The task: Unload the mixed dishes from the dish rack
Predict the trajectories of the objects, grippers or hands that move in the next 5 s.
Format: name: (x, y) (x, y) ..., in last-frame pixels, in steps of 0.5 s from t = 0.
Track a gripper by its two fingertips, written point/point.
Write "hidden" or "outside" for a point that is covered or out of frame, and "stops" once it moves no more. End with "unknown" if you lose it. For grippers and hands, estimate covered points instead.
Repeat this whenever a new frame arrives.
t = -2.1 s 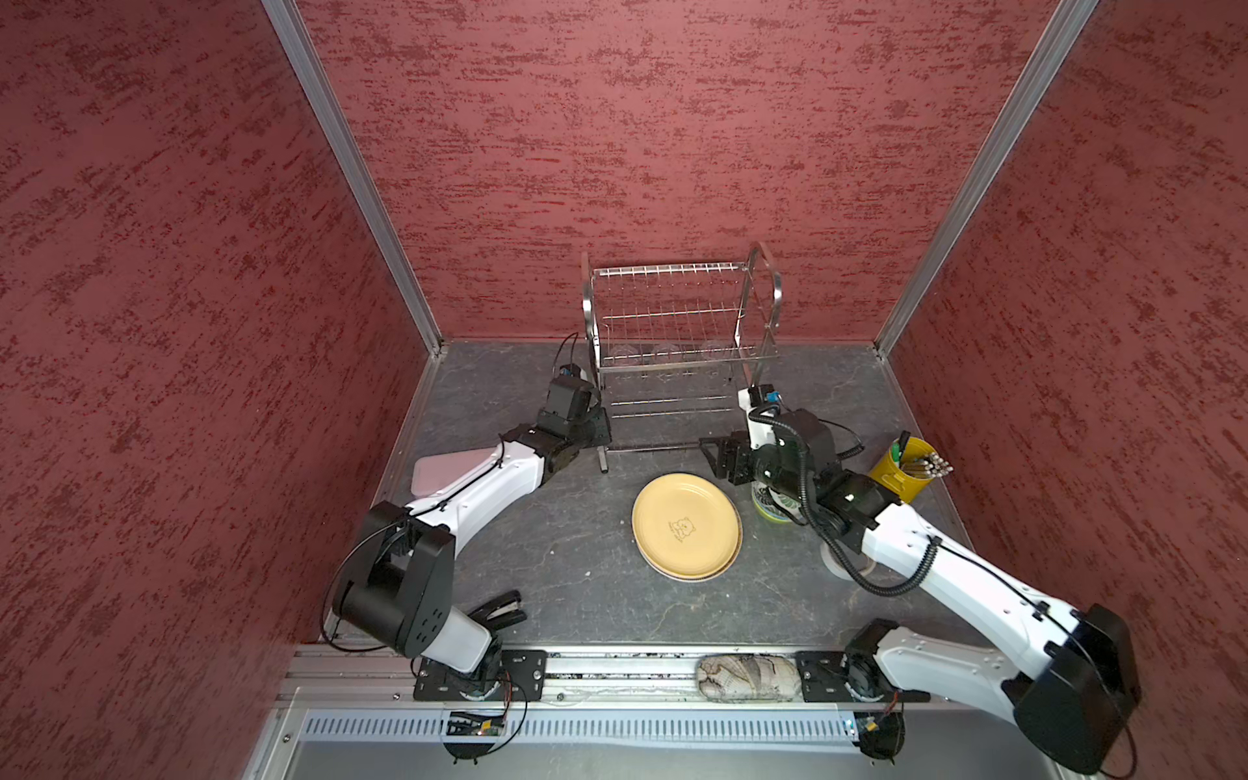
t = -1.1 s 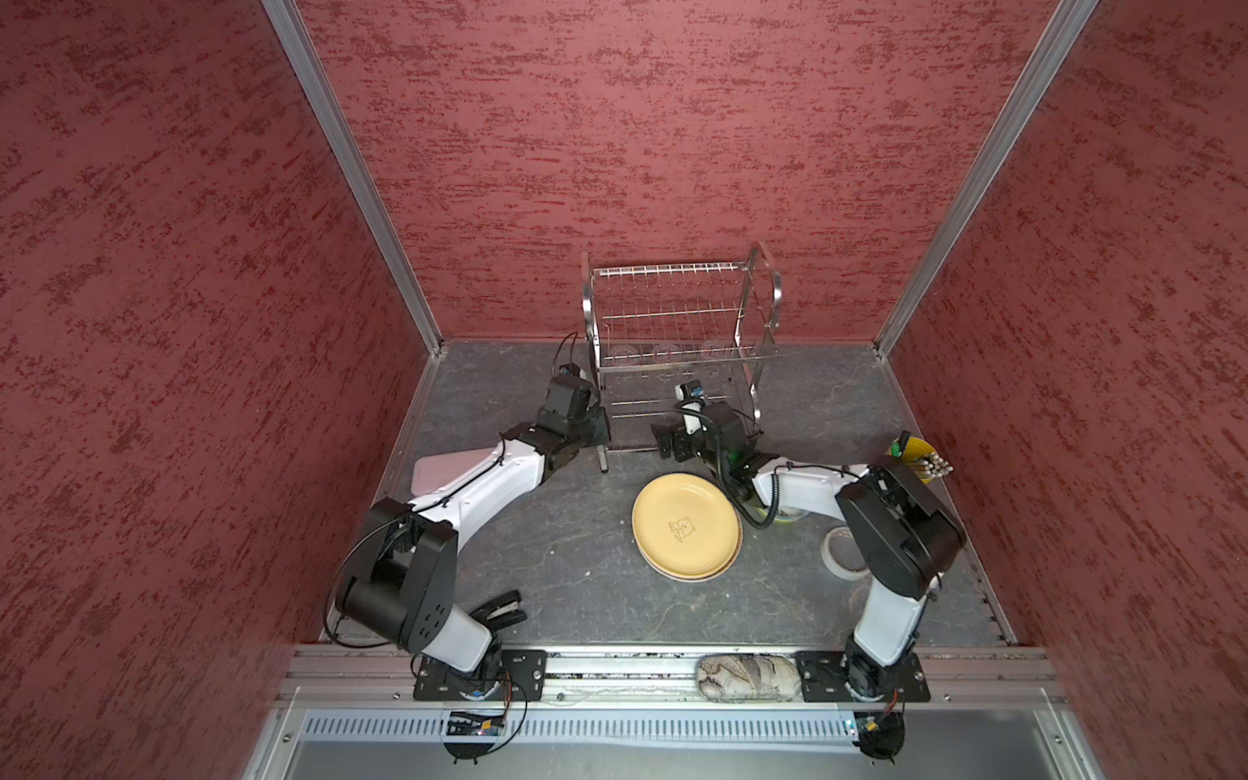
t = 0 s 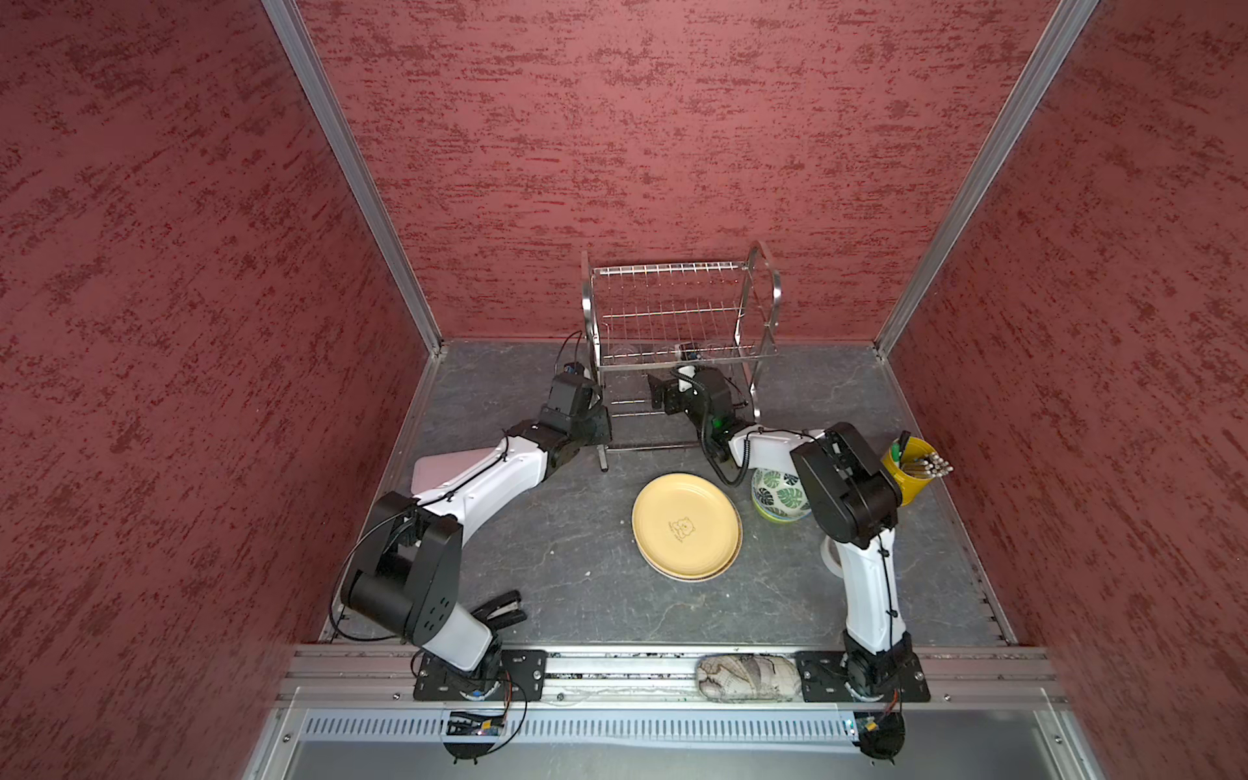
clear drinking glass: (669, 363) (669, 363) (668, 363) (667, 365) (667, 371) (664, 384) (659, 395) (651, 411) (651, 415) (653, 413) (645, 422)
robot's left gripper: (596, 420)/(602, 419) (597, 418)/(603, 418) (597, 416)/(603, 415) (597, 416)/(603, 415) (597, 416)/(605, 415) (593, 414)/(618, 410) (599, 429)/(629, 424) (624, 444)/(663, 440) (648, 438)/(672, 435) (664, 432)/(675, 432) (672, 425)/(675, 425)
robot's right gripper: (653, 375)/(692, 366) (656, 359)/(695, 352) (658, 352)/(692, 347) (659, 354)/(685, 350) (657, 367)/(682, 365) (657, 382)/(678, 383) (656, 385)/(671, 390) (656, 400)/(667, 407) (660, 406)/(665, 414) stops

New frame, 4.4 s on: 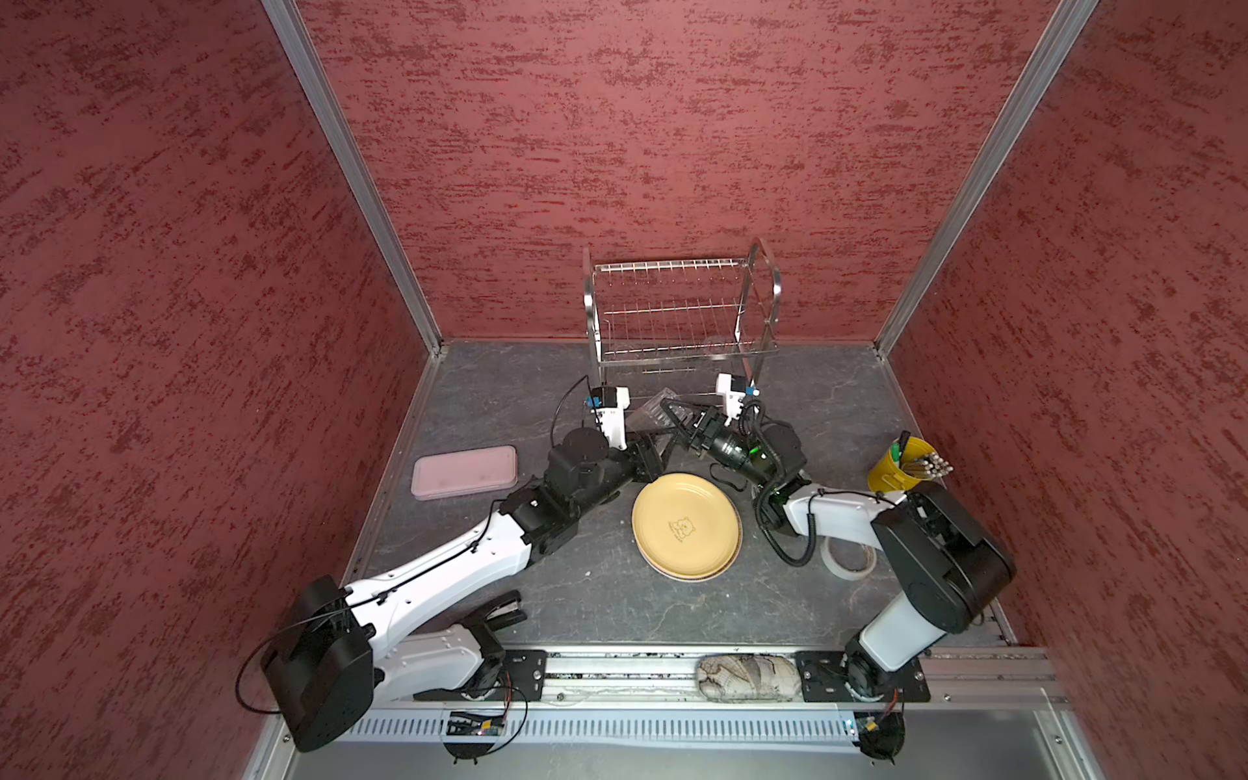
clear drinking glass: (655, 411) (646, 420) (638, 429) (606, 459) (592, 494) (596, 521) (606, 532) (611, 541) stops
robot's left gripper: (660, 432)/(678, 432) (673, 428)/(677, 428) (655, 438)/(658, 438) (610, 472)/(613, 472) (599, 503)/(602, 503) (602, 526)/(605, 526) (617, 533)/(620, 533) (620, 554)/(624, 556) (626, 554)/(637, 558) (626, 541)/(644, 549) (606, 492)/(647, 503)
robot's right gripper: (662, 402)/(661, 412) (663, 398)/(658, 411) (661, 406)/(660, 417) (678, 410)/(693, 416) (680, 425)/(705, 430) (696, 429)/(722, 430) (704, 450)/(733, 451) (706, 455)/(737, 454) (708, 457)/(741, 457) (710, 446)/(747, 447) (707, 434)/(750, 434)

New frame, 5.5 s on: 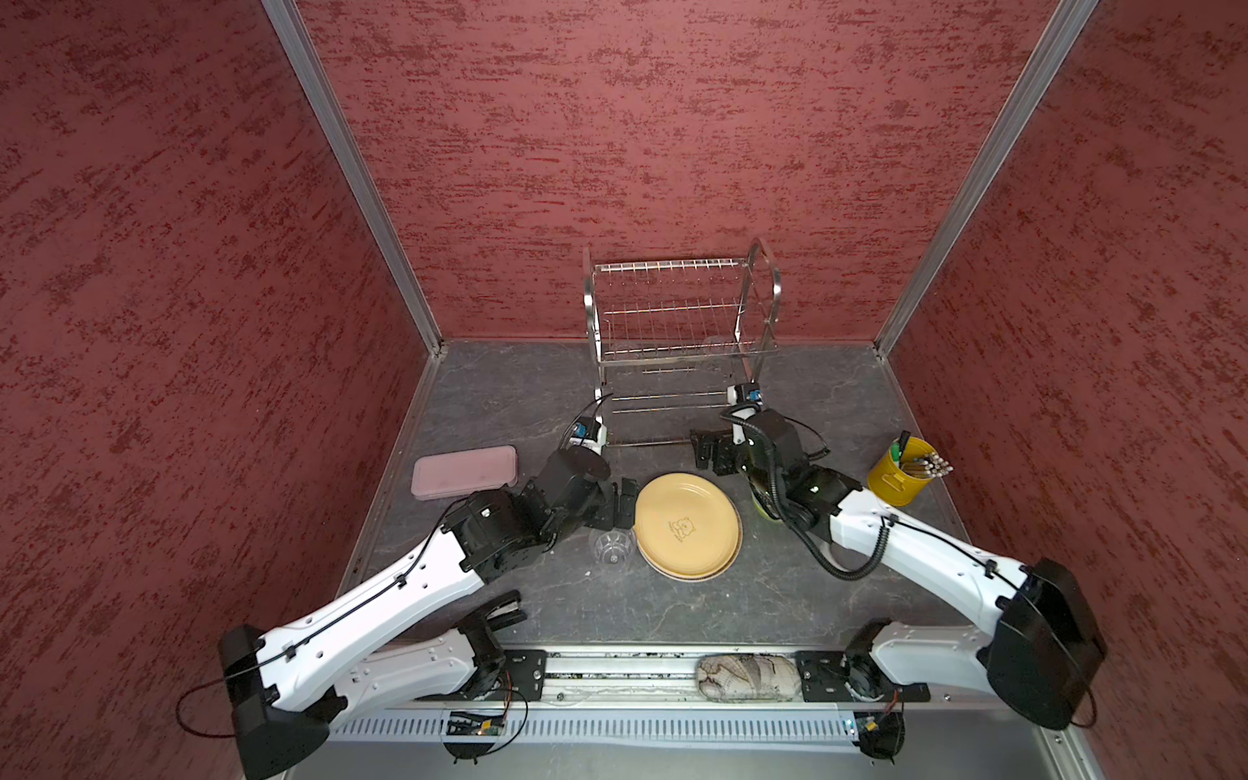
robot's left gripper: (584, 479)/(637, 488) (575, 470)/(629, 474) (573, 468)/(626, 470) (573, 461)/(624, 460) (573, 451)/(622, 447) (576, 444)/(623, 438) (584, 422)/(623, 417) (594, 413)/(609, 411) (601, 413)/(608, 412) stops
robot's right gripper: (690, 435)/(735, 428) (675, 430)/(719, 420) (667, 428)/(711, 416) (644, 416)/(684, 400) (626, 397)/(663, 381) (621, 376)/(655, 363) (613, 371)/(647, 360) (613, 371)/(647, 361) (612, 372)/(646, 362) (607, 362)/(640, 356) (610, 358)/(644, 356)

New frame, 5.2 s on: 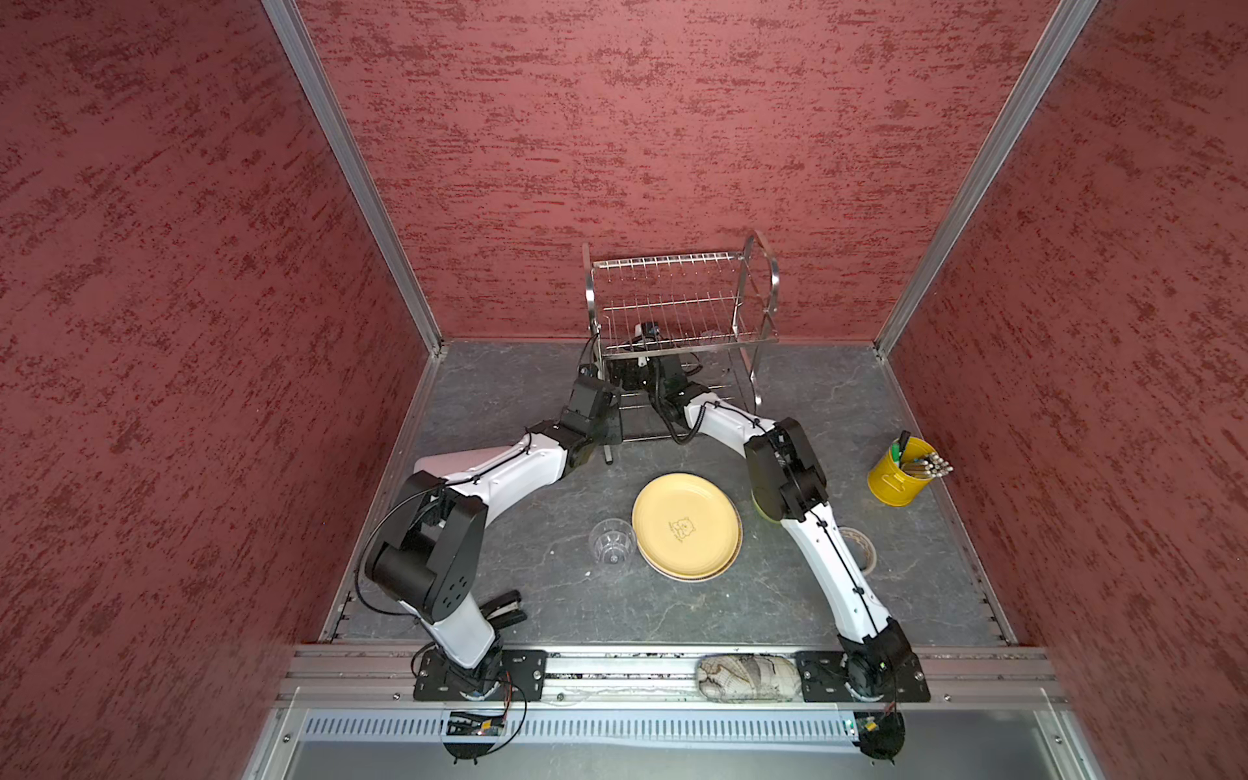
clear drinking glass: (622, 359) (626, 361) (632, 365) (643, 376) (655, 387) (667, 398) (681, 429) (700, 430) (711, 424) (714, 417) (714, 413)
robot's left gripper: (604, 419)/(610, 419) (603, 420)/(610, 420) (604, 420)/(610, 420) (603, 418)/(610, 418) (599, 403)/(619, 399) (608, 420)/(637, 418) (605, 461)/(648, 460) (645, 463)/(684, 464) (688, 451)/(709, 453) (704, 444)/(714, 444) (716, 443)/(719, 443)
robot's right gripper: (613, 358)/(646, 356) (616, 354)/(645, 352) (624, 368)/(653, 366) (632, 388)/(659, 388) (636, 403)/(659, 406) (645, 403)/(663, 407) (667, 424)/(678, 433) (691, 421)/(697, 433) (691, 418)/(696, 432) (694, 414)/(696, 428) (696, 408)/(697, 423)

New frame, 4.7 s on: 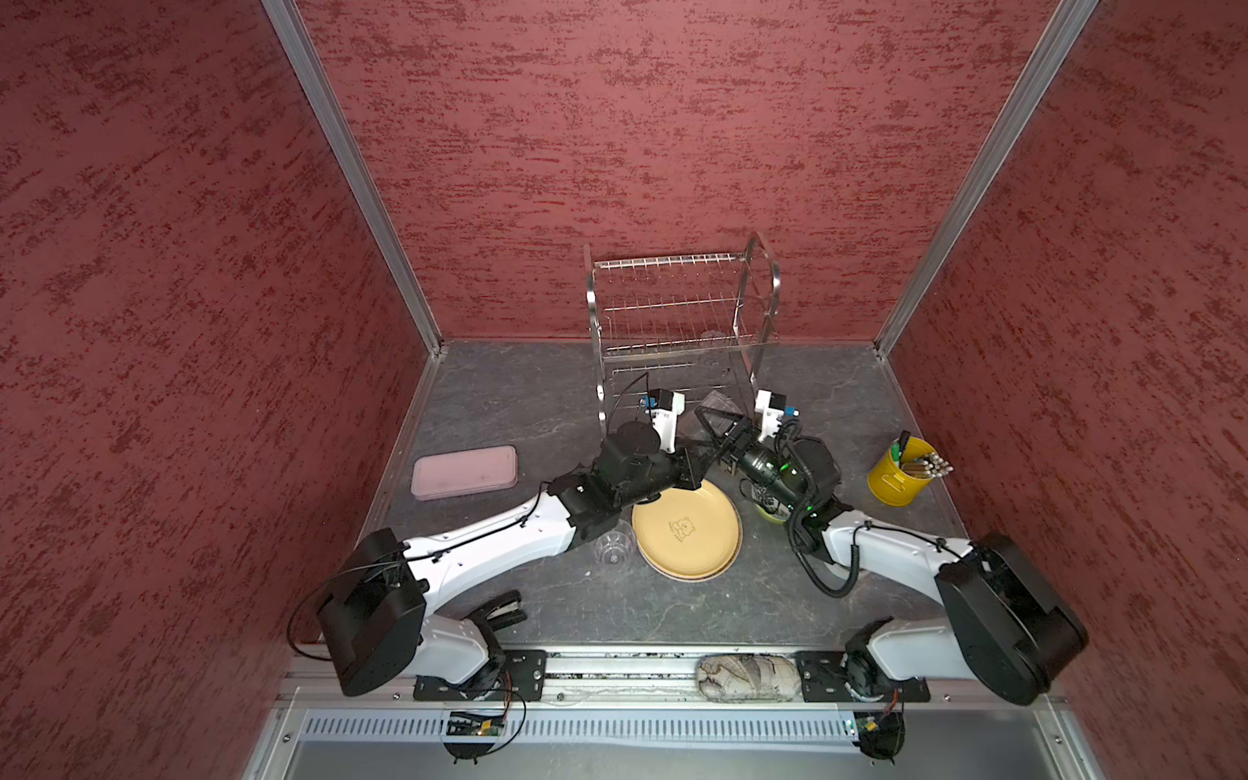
clear drinking glass: (714, 413) (714, 413) (717, 418) (708, 444) (677, 466) hidden hidden (638, 589) stops
robot's left gripper: (715, 446)/(719, 446) (717, 440)/(719, 440) (722, 440)/(724, 440) (715, 460)/(717, 461) (678, 488)/(680, 489) (643, 531)/(646, 533) (638, 575)/(641, 577) (652, 609)/(655, 611) (650, 623)/(652, 626) (649, 617)/(652, 620) (646, 599)/(657, 611)
robot's right gripper: (695, 412)/(696, 426) (695, 408)/(696, 425) (702, 408)/(704, 424) (743, 400)/(755, 409) (763, 406)/(794, 415) (770, 414)/(811, 421) (770, 416)/(813, 422) (774, 418)/(818, 424) (777, 418)/(822, 425) stops

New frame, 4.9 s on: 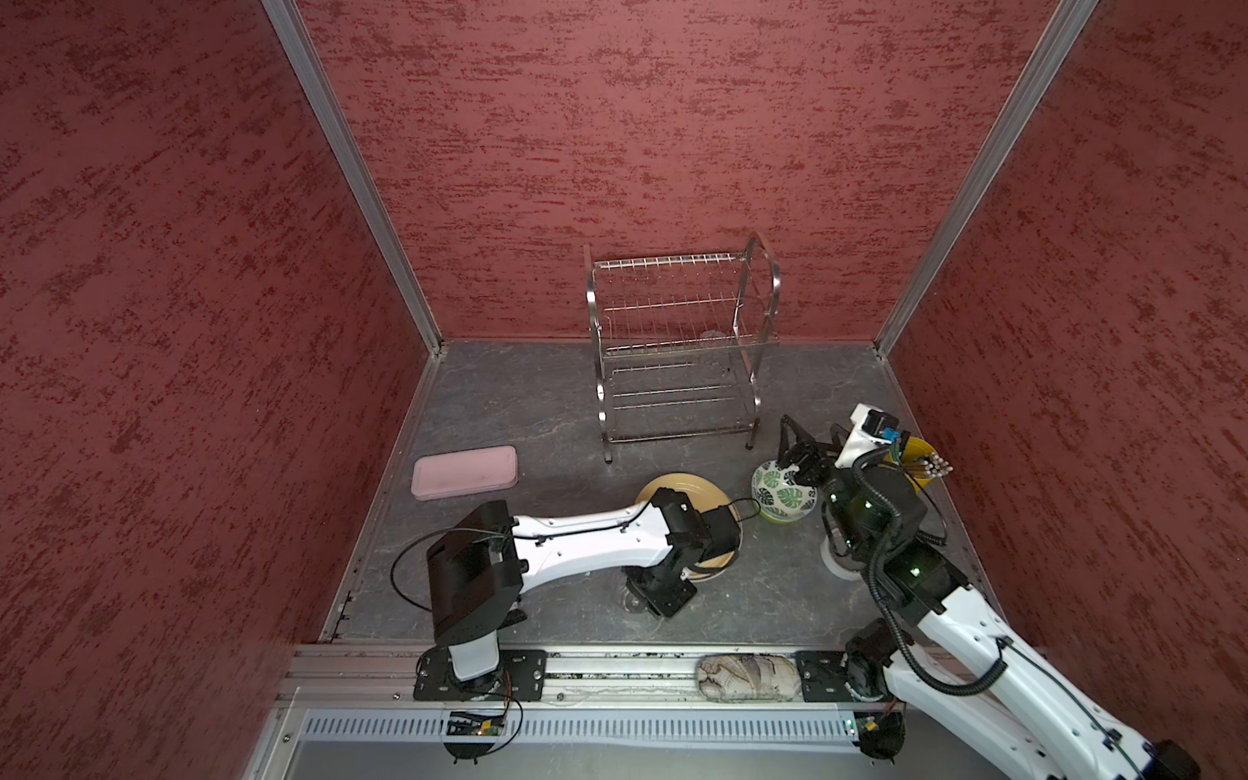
robot's left gripper: (646, 601)/(657, 614) (645, 537)/(665, 552) (602, 472)/(652, 485) (585, 440)/(636, 443) (565, 434)/(614, 428) (569, 430)/(617, 423) (578, 430)/(625, 427) (586, 422)/(622, 420) (599, 419)/(615, 418) stops
robot's right gripper: (784, 419)/(830, 427) (786, 421)/(833, 429) (783, 427)/(831, 434) (770, 438)/(819, 443) (749, 441)/(796, 446) (740, 431)/(785, 435) (727, 428)/(771, 428) (709, 412)/(752, 408) (693, 405)/(735, 398) (692, 381)/(733, 377) (692, 370)/(732, 368)

